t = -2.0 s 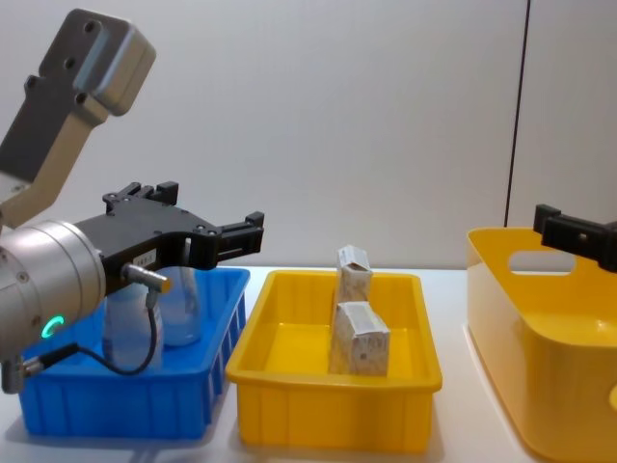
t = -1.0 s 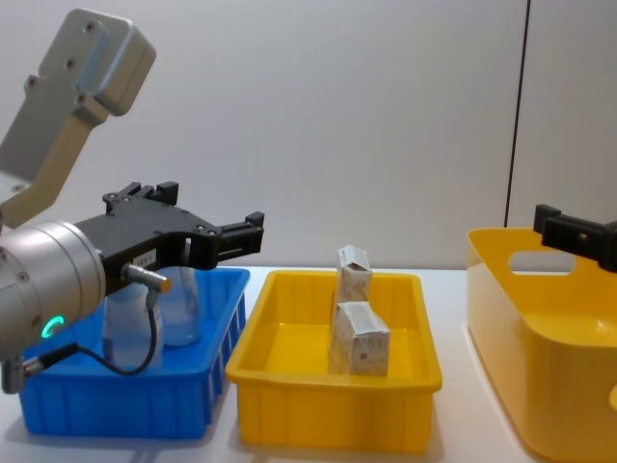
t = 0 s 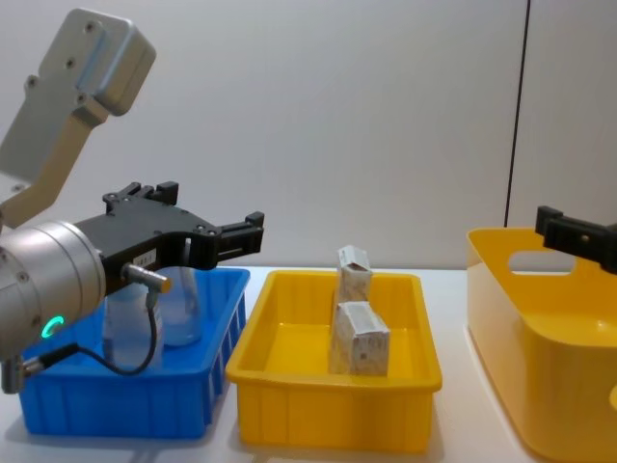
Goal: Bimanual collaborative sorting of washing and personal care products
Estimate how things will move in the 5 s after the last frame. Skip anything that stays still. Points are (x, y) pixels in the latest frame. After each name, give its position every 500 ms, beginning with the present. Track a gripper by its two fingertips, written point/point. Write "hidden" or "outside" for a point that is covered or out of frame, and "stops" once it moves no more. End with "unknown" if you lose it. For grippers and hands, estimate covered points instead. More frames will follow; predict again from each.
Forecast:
white patterned carton: (360, 350) (360, 350) (360, 350) (360, 350) (360, 350) (360, 350) (360, 350) (359, 350) (358, 350) (364, 342) (383, 297)
right gripper: (542, 221)/(615, 211) (540, 214)/(608, 203) (476, 196)/(557, 183) (411, 210)/(475, 198) (352, 228)/(405, 217) (324, 265)/(385, 251) (316, 298)/(381, 280) (313, 321)/(382, 303) (314, 332)/(378, 315) (334, 321)/(375, 311) (357, 264)/(393, 257)

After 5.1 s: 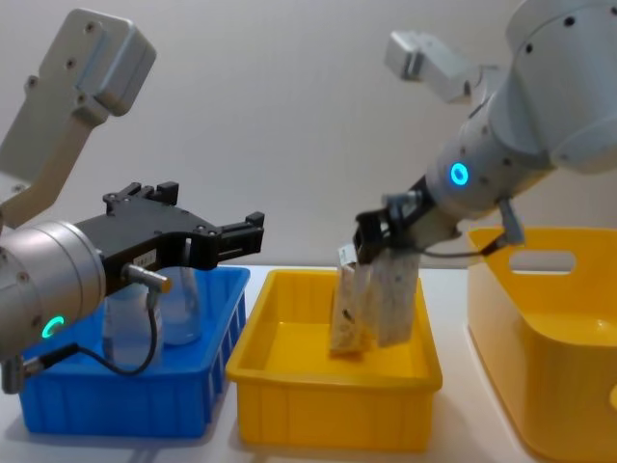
white patterned carton: (388, 287) (468, 251) (548, 216) (611, 220) (597, 324) (582, 340) stops
left gripper: (170, 194)/(256, 231) (170, 194)/(256, 231) (170, 194)/(256, 231) (170, 194)/(256, 231) (167, 195)/(255, 232) (151, 202)/(240, 236) (118, 213)/(208, 242) (91, 221)/(181, 246) (78, 243)/(166, 259) (79, 267)/(156, 274) (89, 285)/(147, 283)
right gripper: (362, 251)/(397, 244) (448, 207)/(476, 202) (534, 164)/(554, 159) (604, 131)/(615, 127) (613, 137)/(615, 130) (615, 137)/(615, 130) outside outside outside outside outside

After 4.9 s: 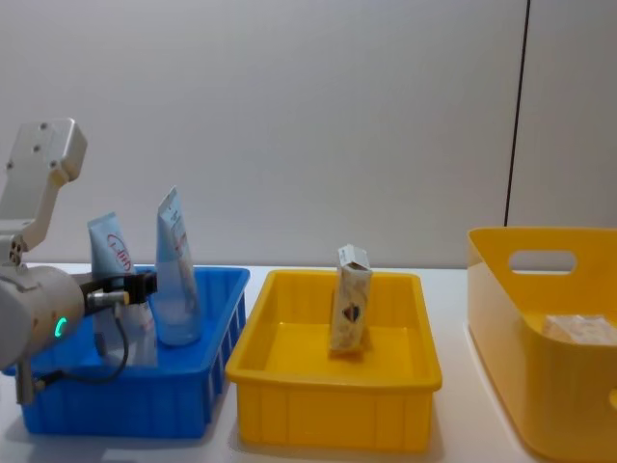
blue and white cleanser tube: (121, 304) (125, 300) (129, 284) (134, 259) (164, 226) (230, 184) (295, 153) (329, 139) (349, 128) (359, 122) (364, 120)
left gripper: (83, 285)/(148, 283) (106, 279)/(146, 279) (113, 259)/(148, 261) (119, 232)/(153, 235) (148, 197)/(181, 201) (215, 158)/(247, 161) (282, 127)/(315, 129) (319, 110)/(350, 111) (340, 100)/(371, 100) (351, 95)/(381, 94) (356, 92)/(386, 91)
right gripper: outside outside outside outside outside outside outside (536, 168)/(611, 128) (489, 169)/(558, 135) (450, 172)/(513, 143) (416, 170)/(475, 144)

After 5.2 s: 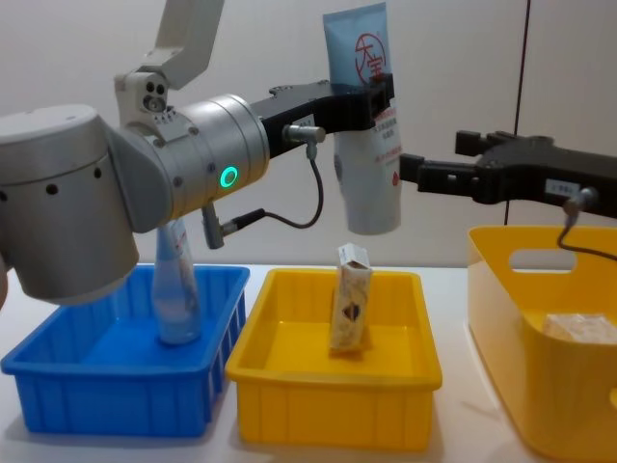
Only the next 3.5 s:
blue and white cleanser tube: (364, 120) (365, 120) (364, 120) (368, 126) (401, 125) (452, 118) (537, 138) (580, 241)
left gripper: (357, 92)/(388, 91) (358, 92)/(389, 91) (358, 92)/(389, 91) (349, 89)/(397, 90) (339, 87)/(408, 89) (333, 85)/(416, 90) stops
right gripper: (403, 168)/(460, 143) (371, 164)/(422, 143) (355, 171)/(389, 159) (353, 175)/(381, 165) (385, 169)/(412, 160) (436, 160)/(463, 152) (518, 167)/(546, 160) (583, 182)/(602, 170)

